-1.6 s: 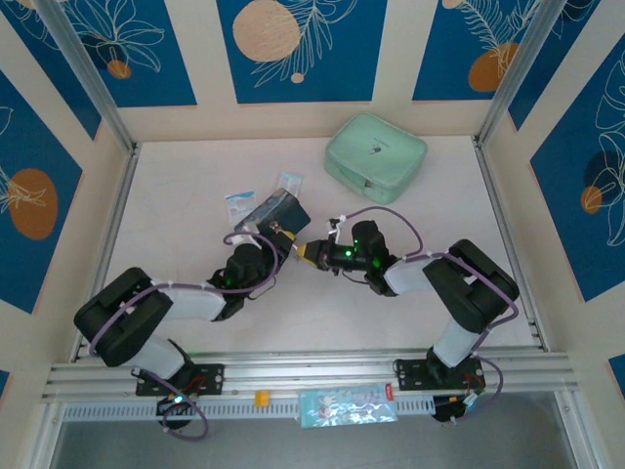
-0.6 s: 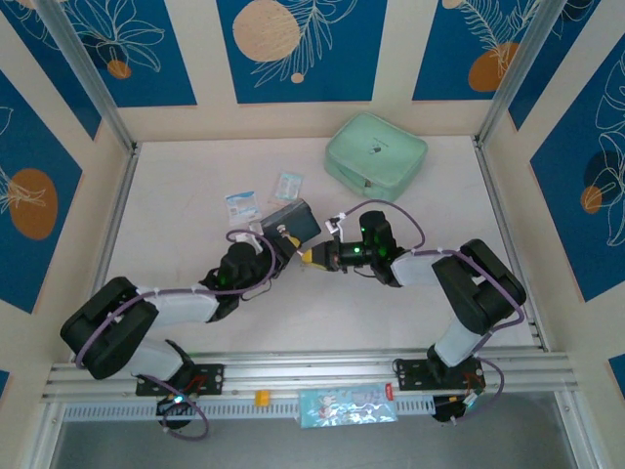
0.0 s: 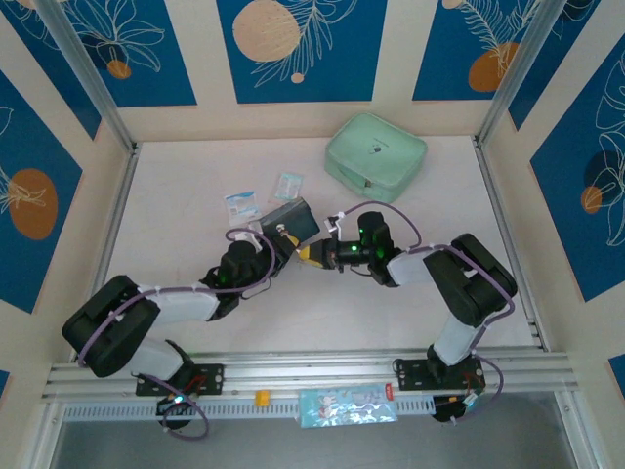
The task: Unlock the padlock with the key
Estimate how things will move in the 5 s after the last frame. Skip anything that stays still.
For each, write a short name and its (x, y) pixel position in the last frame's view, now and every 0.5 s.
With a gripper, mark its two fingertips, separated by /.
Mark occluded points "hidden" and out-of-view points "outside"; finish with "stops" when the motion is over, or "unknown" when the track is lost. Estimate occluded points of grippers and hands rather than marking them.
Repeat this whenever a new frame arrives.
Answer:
dark painted tin box: (288, 225) (289, 220) (290, 216) (293, 213) (299, 215) (301, 225) (300, 226) (301, 225) (302, 224) (297, 221) (295, 220)
small black padlock: (289, 240) (290, 237) (290, 233) (292, 230) (302, 235) (301, 242) (299, 242) stops
small keys on a ring: (300, 255) (299, 251) (299, 248) (302, 245) (313, 254) (310, 258) (307, 257) stops
robot's left gripper: (296, 245)/(297, 243) (296, 244)/(297, 243) (296, 239)/(297, 238) (301, 232)/(301, 231) (308, 240)/(308, 239) (307, 246)/(308, 245) (306, 244)/(307, 243) (306, 245)/(307, 243) (307, 242)/(307, 241) (306, 240)/(307, 239) (301, 237)/(301, 236)
robot's right gripper: (302, 253)/(302, 253) (299, 250)/(299, 250) (300, 245)/(300, 245) (304, 238)/(304, 238) (316, 223)/(319, 232) (315, 236)/(321, 244) (311, 247)/(316, 254) (308, 249)/(311, 255) (310, 249)/(310, 249) (310, 246)/(310, 246) (305, 243)/(305, 243)

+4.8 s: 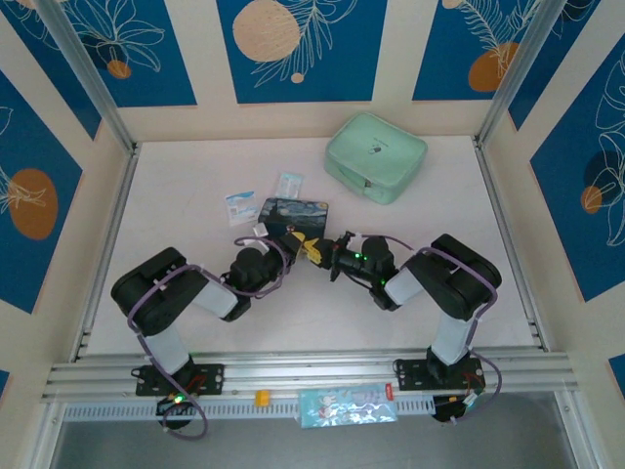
dark painted tin box: (293, 219) (299, 223) (304, 226) (308, 234) (308, 234) (308, 234) (308, 234) (308, 234) (308, 234) (308, 230) (308, 228)
small black padlock: (295, 239) (298, 246) (301, 252) (306, 266) (304, 268) (303, 268) (303, 268) hidden hidden hidden hidden
small keys on a ring: (303, 254) (306, 259) (308, 265) (312, 278) stops
robot's left gripper: (303, 239)/(303, 238) (298, 236)/(298, 234) (303, 242)/(303, 241) (306, 263)/(306, 262) (296, 270)/(305, 260) (250, 252)/(262, 237) (217, 263)/(232, 240) (221, 266)/(236, 243) stops
robot's right gripper: (307, 245)/(307, 245) (303, 241)/(303, 241) (307, 243)/(305, 259) (334, 246)/(337, 266) (350, 251)/(363, 266) (295, 252)/(314, 252) (288, 272)/(303, 264) (301, 276)/(312, 268) stops

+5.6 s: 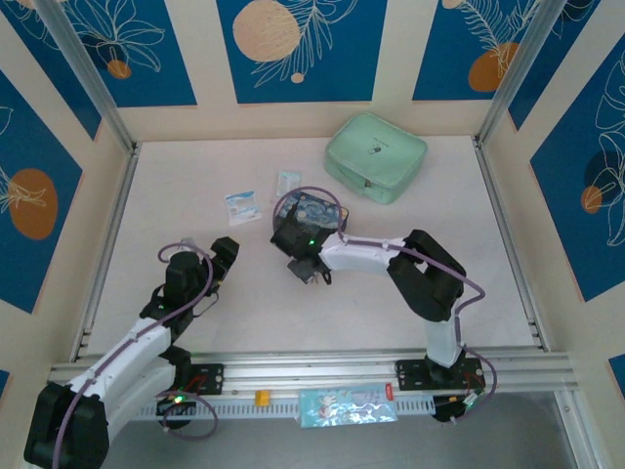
dark painted tin box: (311, 222) (310, 223) (309, 223) (305, 223) (302, 223) (301, 223) stops
small keys on a ring: (313, 278) (314, 276) (317, 275) (313, 270) (308, 266) (306, 264) stops
robot's left gripper: (222, 266)/(234, 243) (223, 266)/(235, 244) (227, 264)/(239, 244) (229, 263)/(241, 244) (256, 264)/(264, 255) (278, 245)/(284, 239) (284, 246)/(288, 241) (291, 241)/(291, 241) (290, 241)/(290, 241) (287, 240)/(287, 240) (283, 241)/(283, 241)
robot's right gripper: (311, 262)/(312, 261) (308, 263)/(308, 262) (310, 262)/(310, 262) (305, 258)/(305, 258) (301, 256)/(302, 256) (301, 257)/(301, 257) (300, 257)/(301, 257) (302, 257)/(302, 257) (300, 260)/(305, 255) (311, 244)/(324, 238) (318, 226)/(334, 226)

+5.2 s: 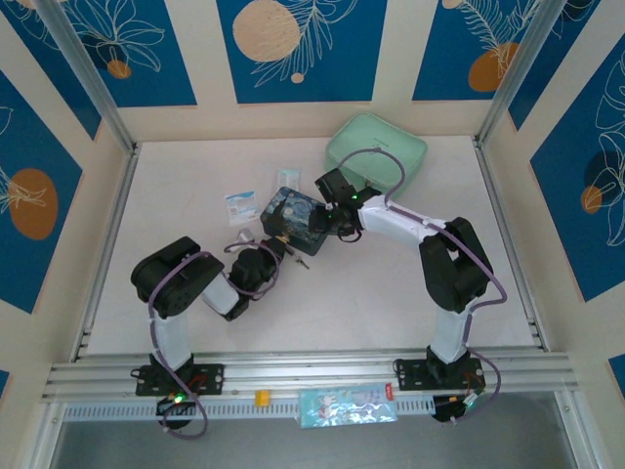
small black padlock: (288, 248) (283, 247) (282, 247) (279, 247) (277, 247) (276, 254) (273, 274) (271, 291) stops
small keys on a ring: (301, 262) (298, 260) (297, 260) (294, 258) (290, 258) (286, 266) (279, 288) (272, 305) stops
robot's left gripper: (282, 240)/(282, 240) (277, 239)/(277, 239) (275, 240)/(275, 240) (269, 238)/(269, 238) (268, 239)/(268, 239) (271, 240)/(271, 240) (274, 262)/(274, 262) (264, 287)/(264, 287) (271, 285)/(271, 285) (270, 285)/(282, 280) (218, 246)/(250, 237)
robot's right gripper: (318, 226)/(334, 227) (317, 225)/(332, 227) (317, 225)/(332, 227) (317, 224)/(332, 226) (316, 224)/(332, 226) (311, 215)/(343, 214) (318, 231)/(351, 229) (316, 229)/(349, 227) (316, 231)/(349, 230) (318, 231)/(351, 230) (362, 213)/(395, 217)

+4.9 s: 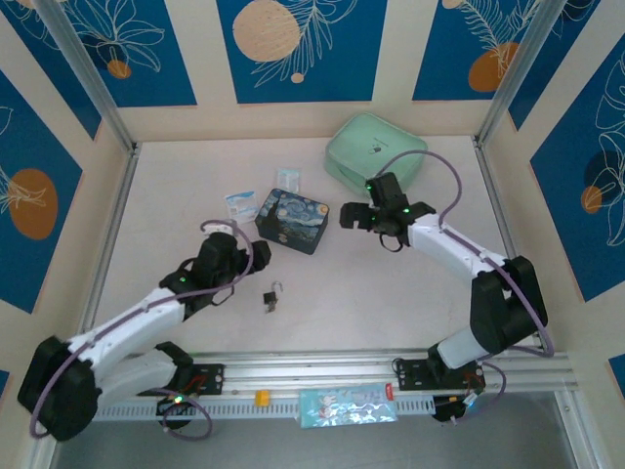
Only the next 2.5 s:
robot's left gripper: (235, 254)/(263, 247) (171, 232)/(208, 222) (160, 234)/(196, 226) (158, 239)/(193, 230) (171, 226)/(206, 223) (180, 224)/(215, 224)
robot's right gripper: (349, 217)/(383, 220) (413, 217)/(444, 229) (415, 217)/(446, 227) (401, 223)/(433, 226) (401, 218)/(433, 220) (401, 218)/(433, 220)

